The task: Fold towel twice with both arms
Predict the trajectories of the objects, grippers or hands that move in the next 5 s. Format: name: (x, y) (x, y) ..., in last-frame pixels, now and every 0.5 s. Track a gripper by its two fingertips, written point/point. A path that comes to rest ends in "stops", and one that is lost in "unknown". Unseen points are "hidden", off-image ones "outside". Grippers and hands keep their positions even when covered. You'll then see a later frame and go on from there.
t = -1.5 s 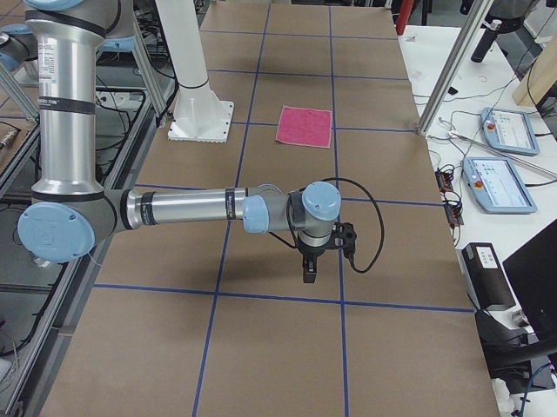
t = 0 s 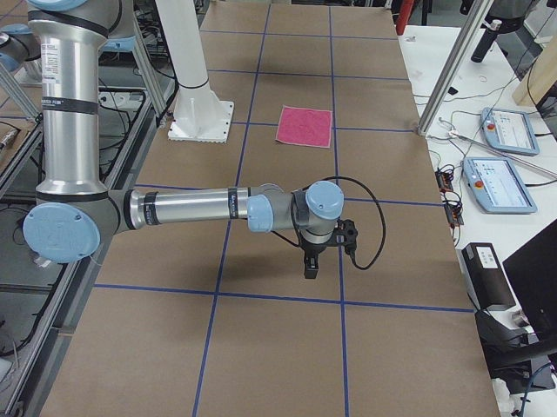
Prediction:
robot's left gripper: outside/(308, 2) (309, 12)/(312, 16) (309, 30)/(314, 34) (307, 49)/(313, 54) (306, 60)/(312, 66) (306, 62)/(312, 68) stops
robot's right gripper: (307, 245)/(308, 273) (309, 241)/(312, 269) (315, 207)/(315, 232) (317, 159)/(311, 179) (308, 133)/(299, 150) (296, 129)/(286, 144) (285, 128)/(276, 140) (282, 132)/(276, 140) (282, 134)/(277, 140) stops

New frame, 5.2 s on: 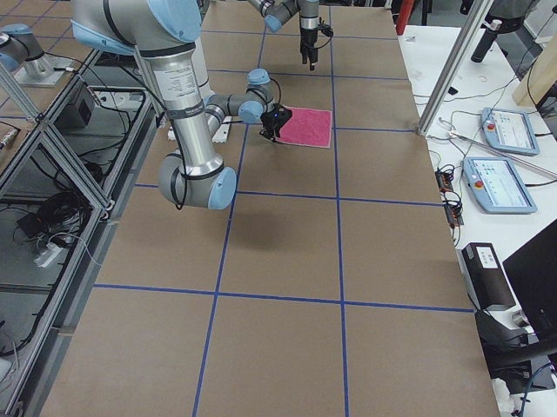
robot's left gripper: (304, 65)/(311, 71) (304, 65)/(311, 71) (304, 65)/(311, 71) (304, 66)/(312, 72) (301, 75)/(309, 81) (294, 83)/(301, 89) (286, 91)/(293, 97) (276, 101)/(282, 107) (275, 104)/(279, 110) stops

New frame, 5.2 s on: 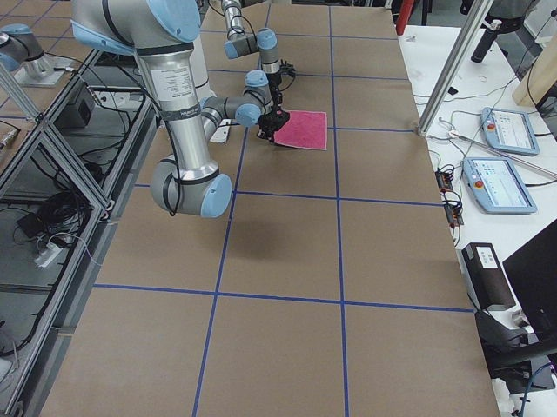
pink and grey towel: (301, 129) (301, 129) (301, 129) (300, 129) (300, 128) (303, 127) (309, 127) (310, 128) stops
robot's left gripper: (276, 108)/(278, 111) (276, 109)/(278, 111) (277, 110)/(278, 111) (277, 111)/(277, 111) (276, 108)/(276, 108) (283, 103)/(283, 103) (308, 101)/(308, 101) (318, 104)/(318, 104) (319, 107)/(319, 107) (318, 106)/(321, 107) (316, 100)/(327, 104)
robot's right gripper: (272, 141)/(272, 141) (272, 141)/(272, 141) (272, 142)/(272, 142) (272, 142)/(272, 142) (272, 140)/(272, 140) (281, 137)/(281, 137) (303, 135)/(303, 135) (317, 138)/(317, 138) (321, 139)/(321, 139) (326, 135)/(318, 142) (328, 132)/(314, 144)

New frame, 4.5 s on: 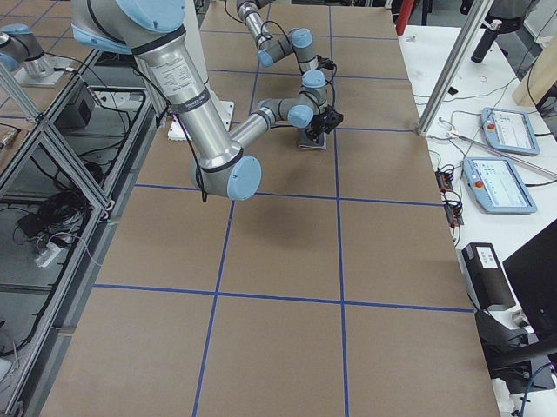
pink and grey towel: (312, 129) (312, 129) (312, 129) (312, 129) (312, 129) (312, 129) (312, 129) (312, 129) (308, 129) (297, 128) (287, 128)
robot's left gripper: (318, 106)/(322, 107) (316, 99)/(327, 104) (319, 95)/(330, 99) (319, 94)/(330, 98) (318, 95)/(329, 99) (318, 95)/(329, 99) (318, 96)/(329, 100) (318, 96)/(329, 100) (318, 93)/(329, 97) (315, 90)/(326, 93) (314, 89)/(325, 92)
robot's right gripper: (326, 134)/(318, 142) (328, 132)/(314, 144) (315, 135)/(300, 145) (309, 141)/(295, 148) (307, 144)/(296, 149) (306, 144)/(296, 149) (304, 144)/(298, 147) (300, 145)/(300, 145) (295, 139)/(295, 139) (272, 129)/(272, 130) (263, 122)/(263, 123)

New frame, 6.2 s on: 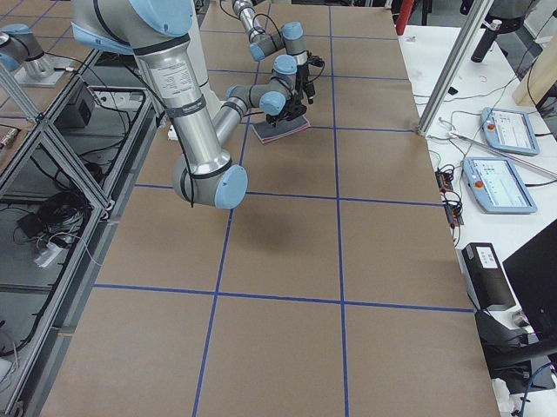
pink and grey towel: (281, 128) (281, 128) (281, 128) (281, 128) (282, 128) (287, 127) (294, 126) (298, 126) (302, 125) stops
robot's left gripper: (301, 101)/(310, 105) (295, 108)/(301, 111) (295, 111)/(299, 114) (295, 112)/(299, 114) (298, 113)/(298, 113) (304, 112)/(304, 112) (322, 117)/(322, 117) (331, 113)/(334, 115) (320, 101)/(327, 104) (299, 97)/(308, 99) (283, 103)/(292, 106)
robot's right gripper: (293, 117)/(276, 126) (306, 120)/(290, 131) (308, 120)/(293, 132) (309, 120)/(293, 132) (309, 121)/(293, 132) (309, 121)/(294, 133) (311, 123)/(295, 135) (311, 123)/(295, 135) (312, 123)/(296, 135) (314, 126)/(298, 138) (314, 131)/(298, 143)

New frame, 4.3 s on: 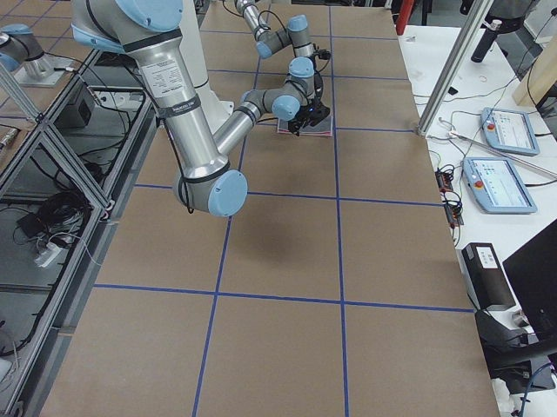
robot's left gripper: (310, 95)/(318, 98) (288, 101)/(297, 104) (279, 105)/(288, 108) (276, 110)/(284, 114) (278, 112)/(285, 116) stops
robot's right gripper: (314, 123)/(298, 135) (314, 130)/(298, 142) (314, 132)/(298, 144) stops

